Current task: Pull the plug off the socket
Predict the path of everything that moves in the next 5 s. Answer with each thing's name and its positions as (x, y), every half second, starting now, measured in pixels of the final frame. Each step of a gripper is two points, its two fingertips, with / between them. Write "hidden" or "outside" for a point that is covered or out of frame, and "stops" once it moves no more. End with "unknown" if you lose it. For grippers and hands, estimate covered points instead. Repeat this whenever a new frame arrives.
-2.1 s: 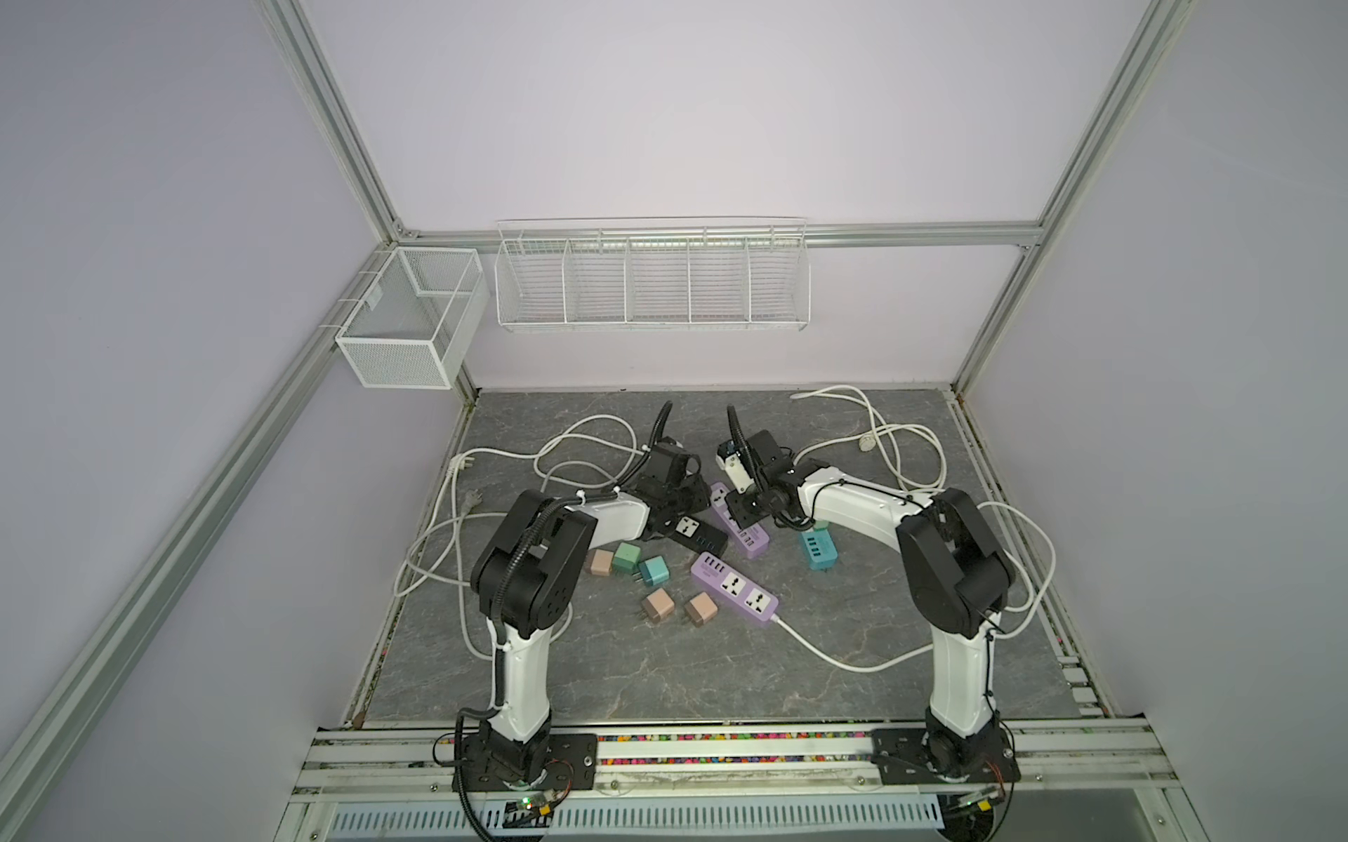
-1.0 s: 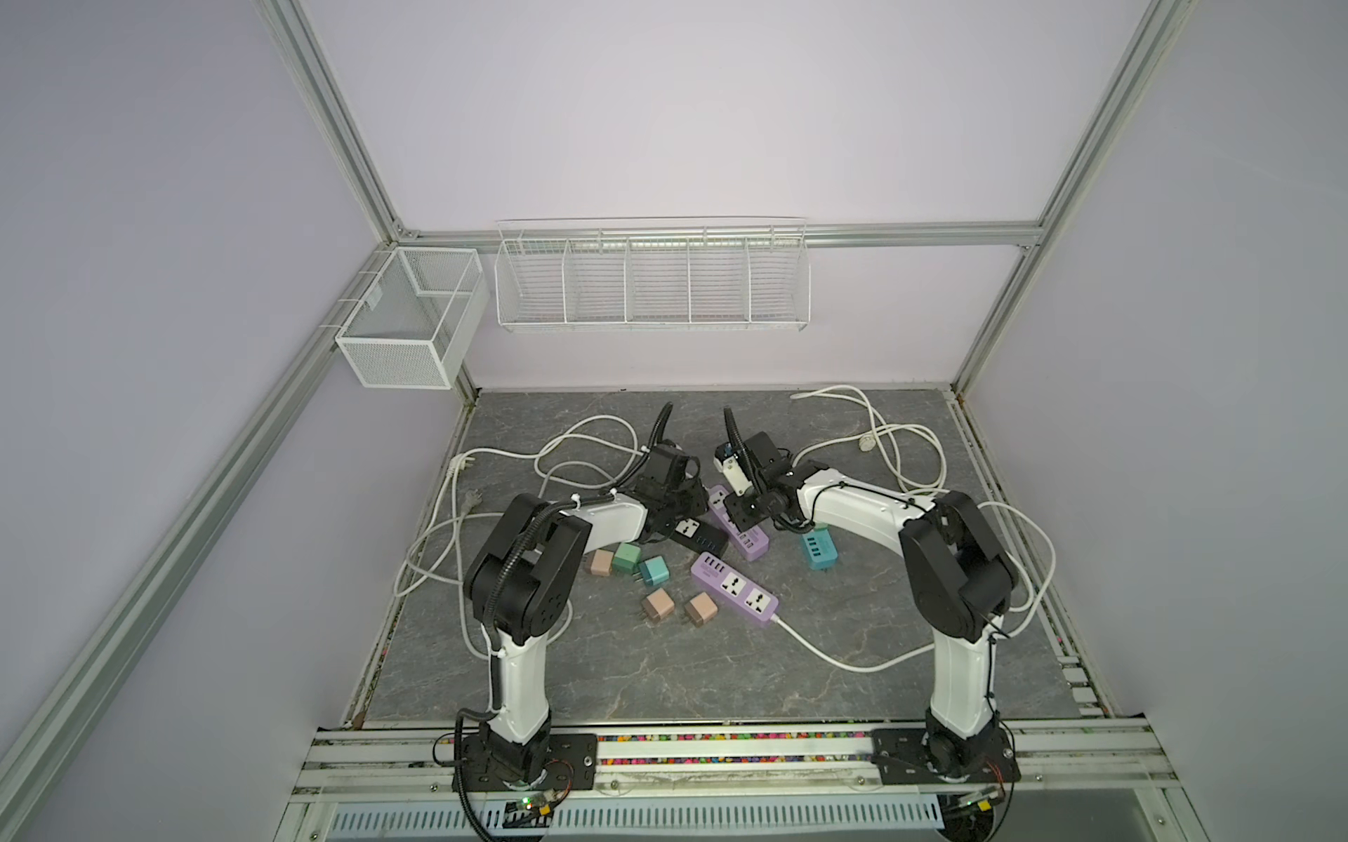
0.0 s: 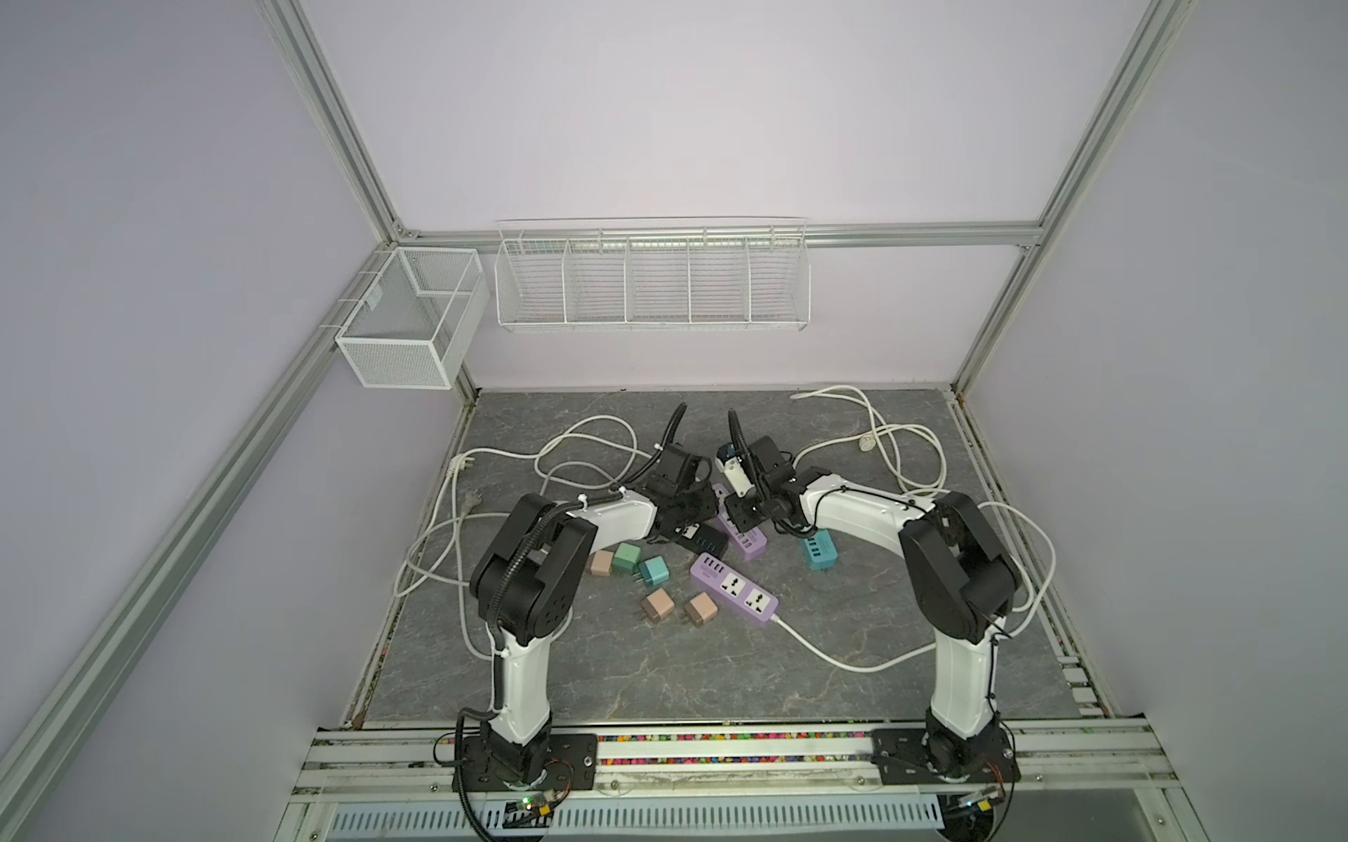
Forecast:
dark teal plug: hidden hidden hidden (744, 476) (769, 474) (756, 489) (714, 518) (677, 524) (641, 524) (621, 524) (624, 524)
left gripper: (718, 499)/(710, 516) (719, 500)/(711, 517) (720, 501)/(712, 518) (720, 501)/(712, 518) (720, 498)/(712, 514) (697, 501)/(688, 518) (652, 519)/(641, 535) (630, 530)/(620, 547) (615, 540)/(604, 557) stops
right gripper: (733, 516)/(725, 501) (735, 514)/(726, 498) (737, 512)/(728, 495) (742, 490)/(734, 474) (769, 482)/(760, 468) (756, 498)/(748, 483) (714, 529)/(707, 512) (677, 534)/(670, 518) (641, 533)/(633, 518) (621, 535)/(613, 518) (625, 535)/(616, 514)

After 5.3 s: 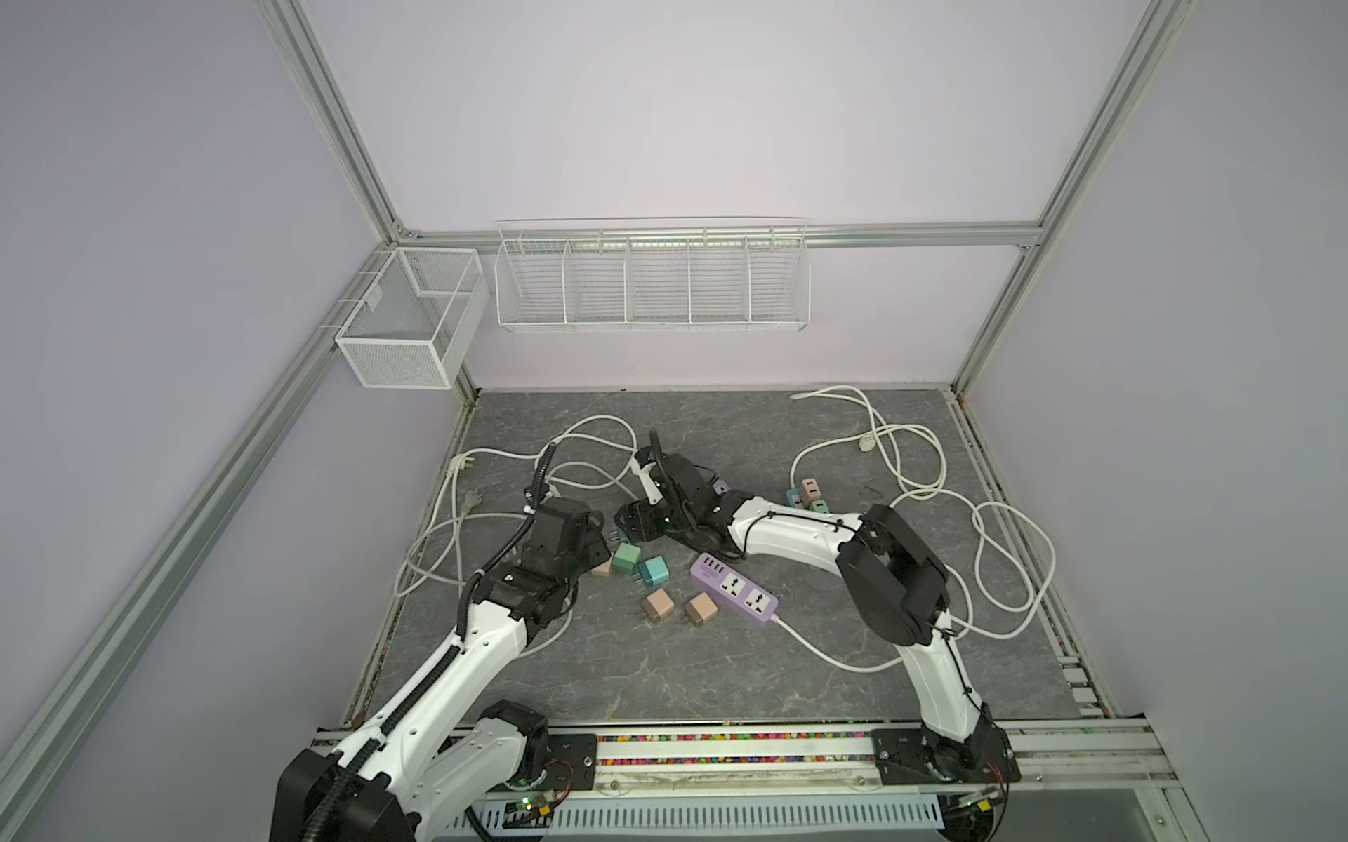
left gripper: (609, 545)/(598, 562) (645, 519)/(635, 540) (680, 493)/(672, 518) (754, 485)/(745, 507) (791, 491)/(784, 510) (800, 499)/(794, 518) (802, 509)/(796, 526) stops
right gripper: (628, 535)/(617, 512) (694, 528)/(686, 501) (760, 522)/(754, 490) (824, 520)/(819, 489) (833, 522)/(830, 493) (819, 524)/(817, 497) (811, 522)/(809, 501) stops

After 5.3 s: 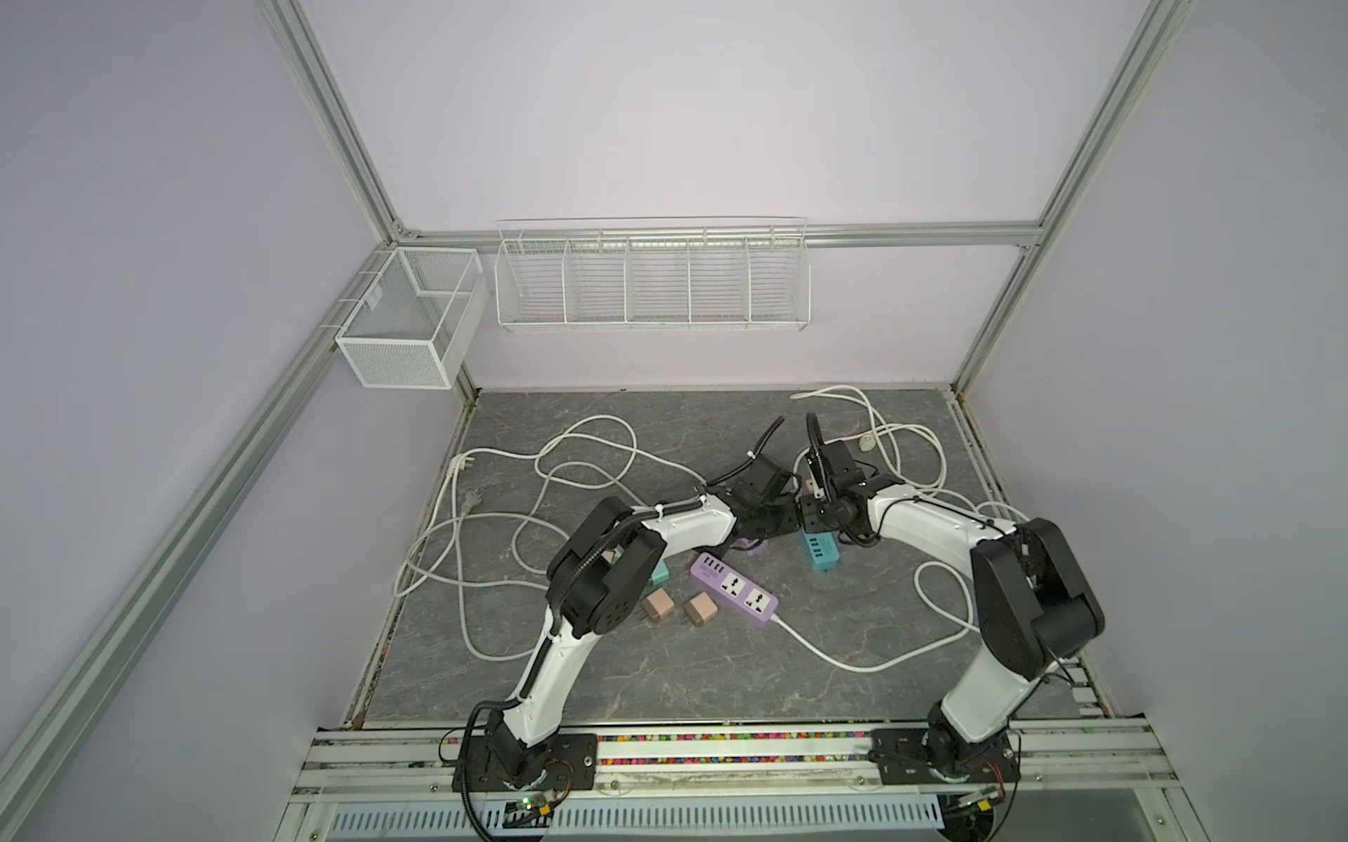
green cube plug: hidden hidden hidden hidden hidden hidden (815, 546) (786, 564) (773, 568) stops
left gripper: (805, 512)/(798, 528) (805, 512)/(798, 528) (806, 512)/(800, 528) (807, 512)/(800, 528) (807, 512)/(800, 528) (794, 502)/(787, 520) (766, 502)/(756, 521) (749, 523)/(739, 542) (745, 524)/(734, 543) (745, 523)/(734, 542) (754, 511)/(744, 530)
right gripper: (809, 524)/(807, 507) (809, 524)/(807, 507) (810, 523)/(808, 506) (813, 518)/(811, 501) (829, 513)/(827, 496) (836, 523)/(834, 506) (811, 554)/(811, 537) (781, 571)/(781, 554) (768, 573)/(769, 556) (768, 576)/(769, 553) (781, 571)/(780, 543)

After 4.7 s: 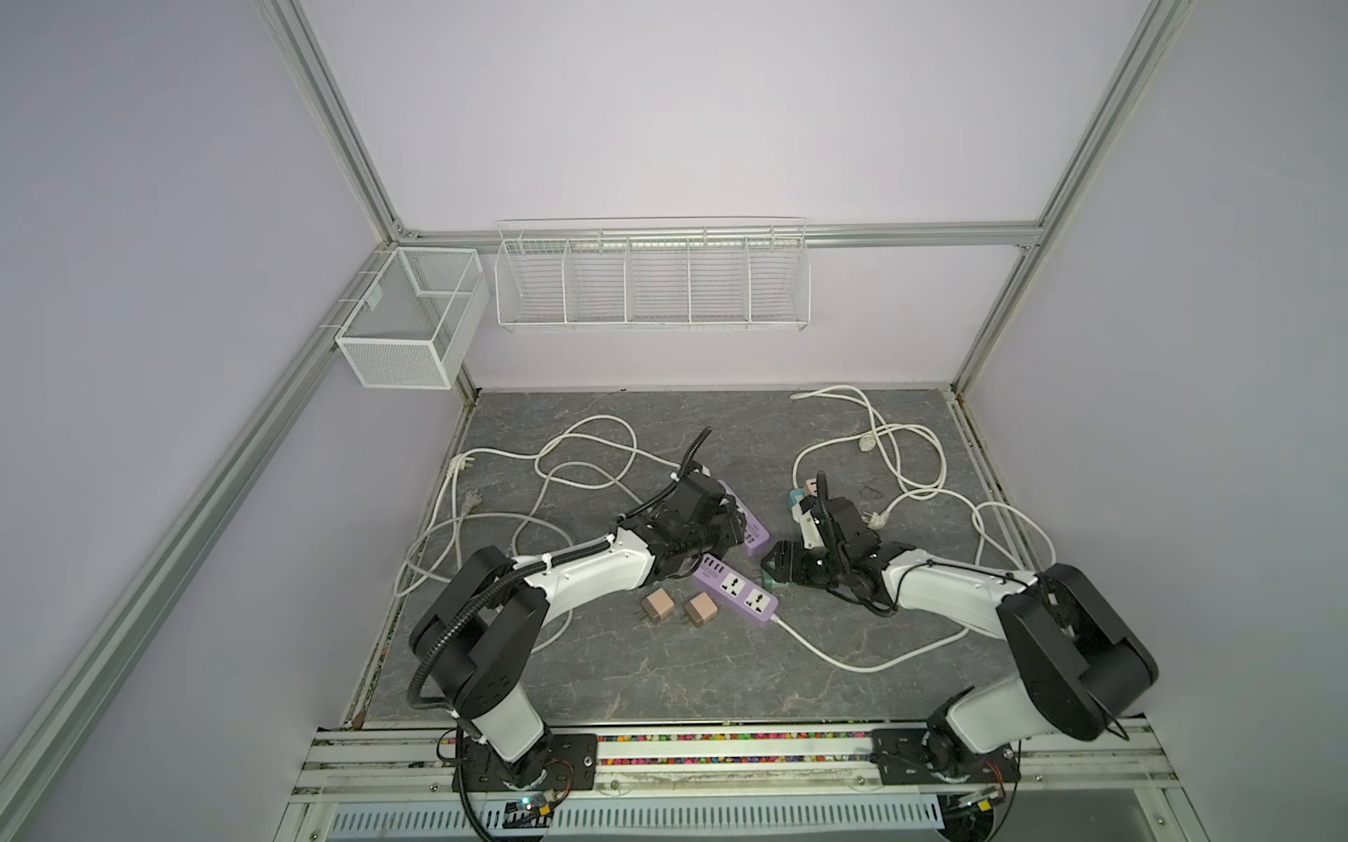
left gripper: (746, 522)/(735, 541) (759, 504)/(750, 523) (781, 489)/(774, 508) (796, 488)/(789, 506) (800, 493)/(793, 510) stops
right gripper: (769, 577)/(769, 549) (788, 568)/(787, 539) (813, 535)/(811, 507) (818, 508)/(816, 482) (813, 499)/(810, 475) (809, 497)/(807, 476) stops

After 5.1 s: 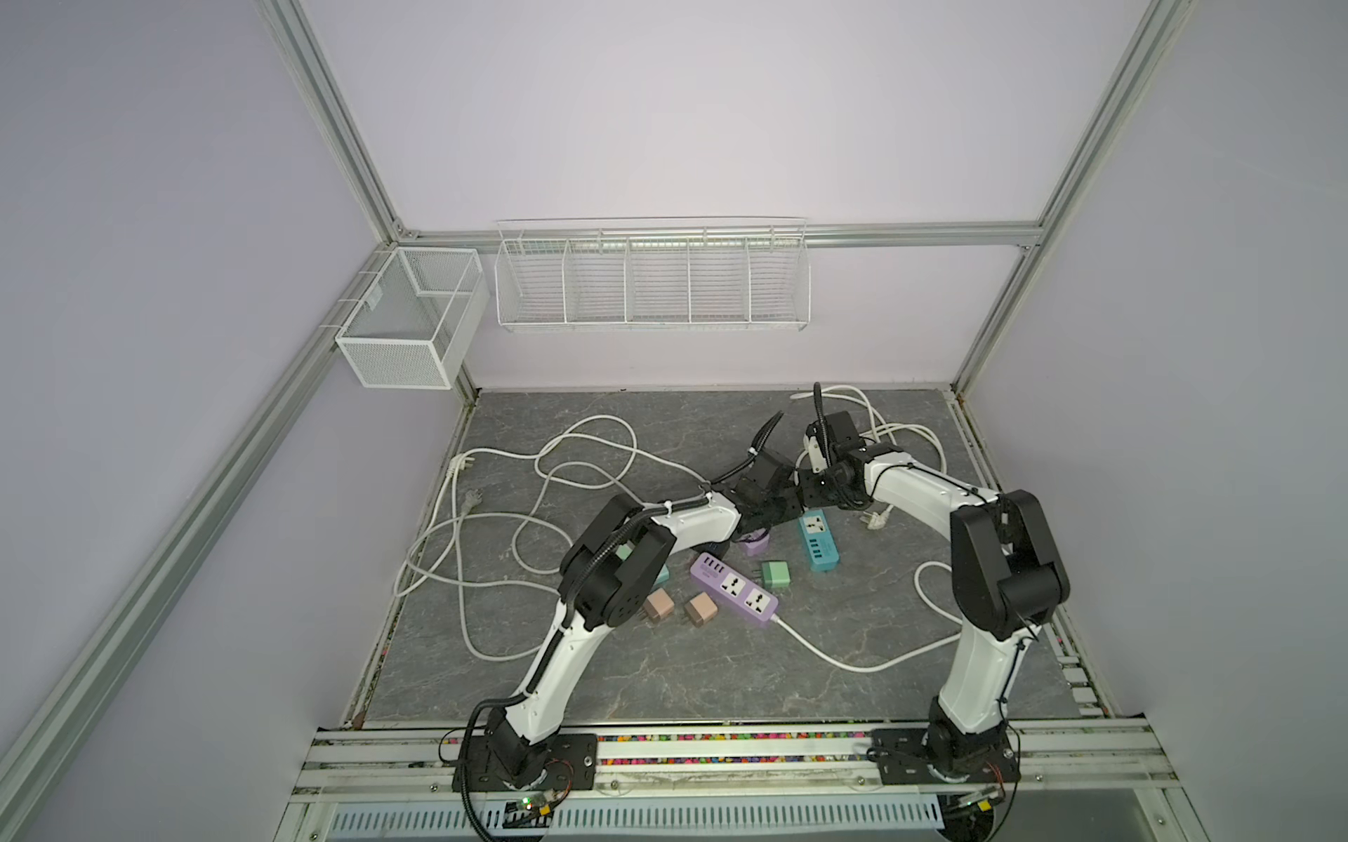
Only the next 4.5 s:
pink cube plug: hidden hidden hidden hidden hidden hidden hidden (855, 484) (859, 518) (823, 564)
left gripper: (802, 501)/(796, 518) (805, 503)/(798, 520) (809, 505)/(802, 522) (809, 507)/(802, 524) (807, 507)/(801, 524) (807, 507)/(800, 524) (808, 505)/(802, 522) (807, 504)/(801, 521) (786, 493)/(777, 512) (746, 535)/(735, 554)
right gripper: (802, 499)/(800, 482) (807, 501)/(805, 484) (811, 503)/(809, 486) (811, 507)/(809, 490) (811, 509)/(809, 492) (813, 503)/(810, 486) (824, 485)/(822, 468) (844, 490)/(843, 473) (855, 526)/(855, 510) (819, 573)/(819, 556)

